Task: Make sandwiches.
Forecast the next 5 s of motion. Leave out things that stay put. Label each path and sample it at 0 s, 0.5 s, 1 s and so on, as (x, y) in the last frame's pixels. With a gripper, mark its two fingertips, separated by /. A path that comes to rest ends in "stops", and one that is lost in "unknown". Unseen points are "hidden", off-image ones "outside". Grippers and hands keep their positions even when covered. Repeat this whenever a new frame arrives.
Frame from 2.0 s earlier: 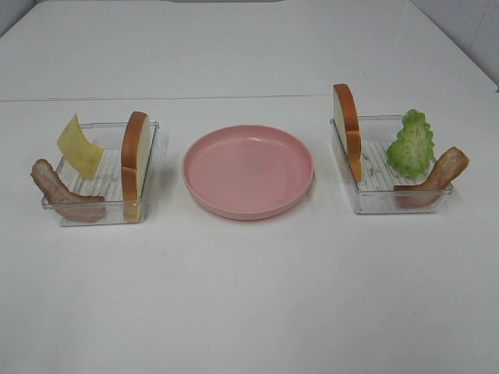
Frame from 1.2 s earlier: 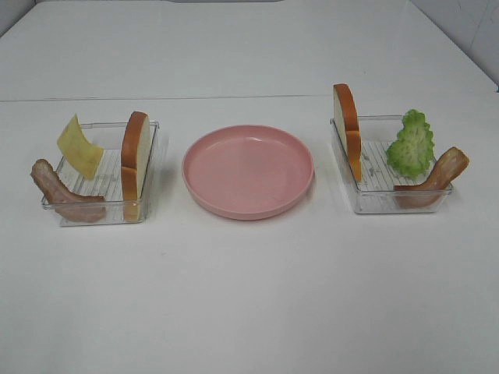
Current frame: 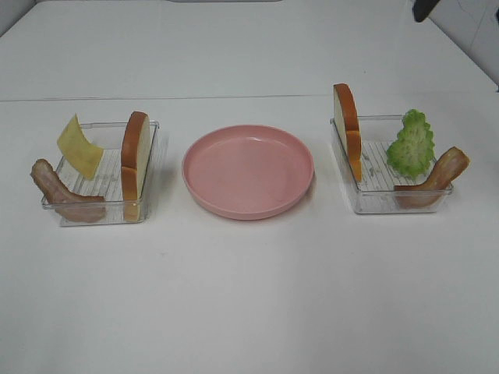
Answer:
white bread slice: (347, 133) (347, 133) (347, 133) (347, 133) (351, 136) (354, 136) (353, 104) (340, 63) (301, 96) (263, 129) (238, 151)
right gripper: (417, 21)/(497, 22) (353, 61)/(426, 61) (320, 97)/(386, 96) (312, 119)/(374, 117) (335, 121)/(364, 115) (344, 121)/(363, 114) (346, 89)/(364, 81) (337, 45)/(354, 39) (302, 79)/(319, 77) (267, 113)/(283, 116) (243, 137)/(259, 142)

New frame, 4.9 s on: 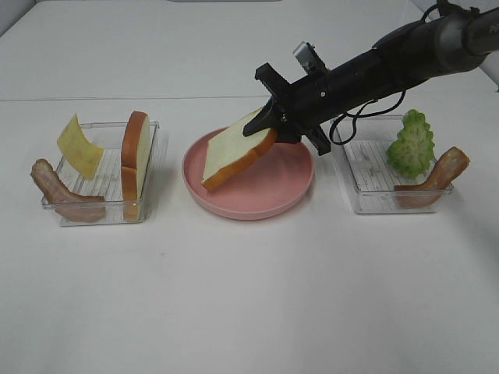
white bread slice: (238, 150) (238, 157) (243, 162) (248, 165) (252, 169) stops
green lettuce leaf: (411, 145) (411, 145) (411, 145) (411, 145) (411, 145) (411, 145) (411, 145) (411, 145) (411, 145) (409, 137) (406, 117)
right gripper: (243, 135)/(259, 140) (244, 144)/(260, 149) (240, 140)/(274, 157) (248, 124)/(289, 143) (256, 108)/(304, 129) (320, 91)/(382, 98) (390, 92)/(460, 94) (384, 107)/(447, 109) (386, 122)/(440, 123) (390, 124)/(433, 123) (396, 104)/(426, 102)

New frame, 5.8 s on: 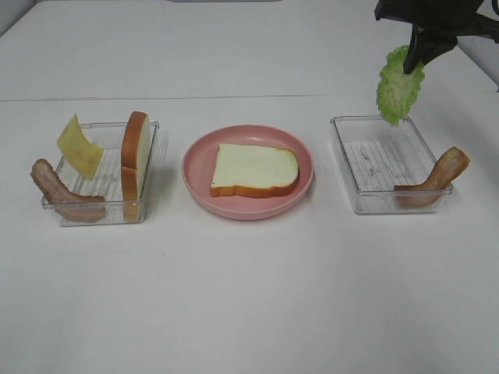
green lettuce leaf: (400, 85) (345, 68) (282, 96) (240, 131) (235, 145) (241, 162) (249, 169) (252, 172) stops
right gripper: (405, 73)/(415, 69) (350, 53)/(358, 50) (284, 79)/(290, 81) (238, 116)/(243, 118) (242, 134)/(247, 136) (253, 152)/(259, 153) (254, 149)/(273, 157) (252, 129)/(290, 145) (269, 101)/(318, 120) (327, 95)/(384, 106) (386, 128)/(446, 139)

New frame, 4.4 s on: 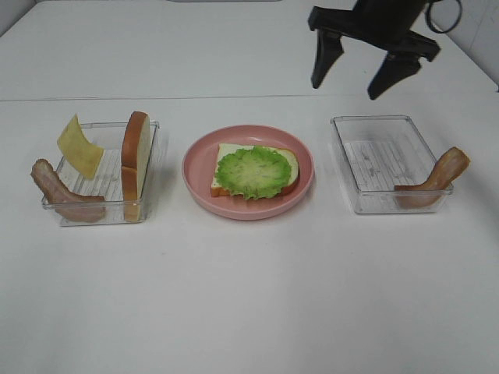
brown bacon strip: (434, 181) (434, 181) (434, 181) (434, 181) (433, 181) (431, 182) (434, 176) (426, 144) (332, 120) (269, 115) (236, 126)
right gripper: (315, 88)/(371, 99) (374, 121)/(433, 132) (434, 154)/(495, 165) (426, 167)/(475, 176) (431, 169)/(457, 174) (441, 172)/(450, 171) (443, 166)/(451, 165) (428, 128)/(435, 127) (338, 105)/(344, 105) (270, 97)/(276, 97) (228, 105)/(233, 105)

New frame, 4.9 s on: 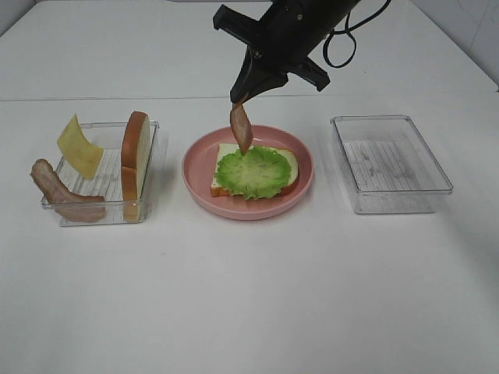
brown bacon strip: (241, 123) (218, 139) (221, 145) (242, 151) (264, 157) (260, 157) (271, 159) stops
right gripper: (232, 102)/(238, 102) (211, 118)/(216, 118) (228, 132)/(234, 132) (255, 141)/(261, 140) (282, 150)/(288, 148) (274, 149)/(280, 147) (260, 141)/(307, 139) (279, 92)/(333, 89) (306, 58)/(363, 55) outside outside

